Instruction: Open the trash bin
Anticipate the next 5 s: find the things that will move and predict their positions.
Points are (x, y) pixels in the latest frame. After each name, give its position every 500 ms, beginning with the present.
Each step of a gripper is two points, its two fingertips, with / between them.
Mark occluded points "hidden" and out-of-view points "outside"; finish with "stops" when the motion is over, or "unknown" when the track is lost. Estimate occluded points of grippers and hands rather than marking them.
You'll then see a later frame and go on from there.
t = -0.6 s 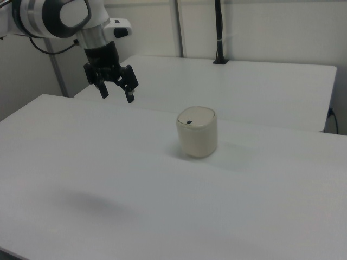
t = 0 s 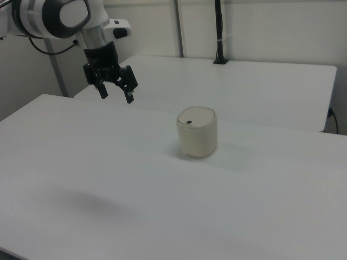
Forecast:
beige trash bin lid: (196, 116) (196, 116) (196, 116) (196, 116) (196, 116) (197, 115) (198, 112) (199, 109) (200, 104) (201, 97) (201, 97)
gripper: (131, 102)/(107, 98) (131, 102)/(107, 98) (144, 95)/(120, 91) (172, 90)/(152, 86) (184, 95)/(180, 94) (189, 111)/(189, 111) (190, 120)/(190, 120) (191, 118)/(191, 118) (188, 95)/(187, 95) (162, 85)/(161, 85) (128, 92)/(124, 90)

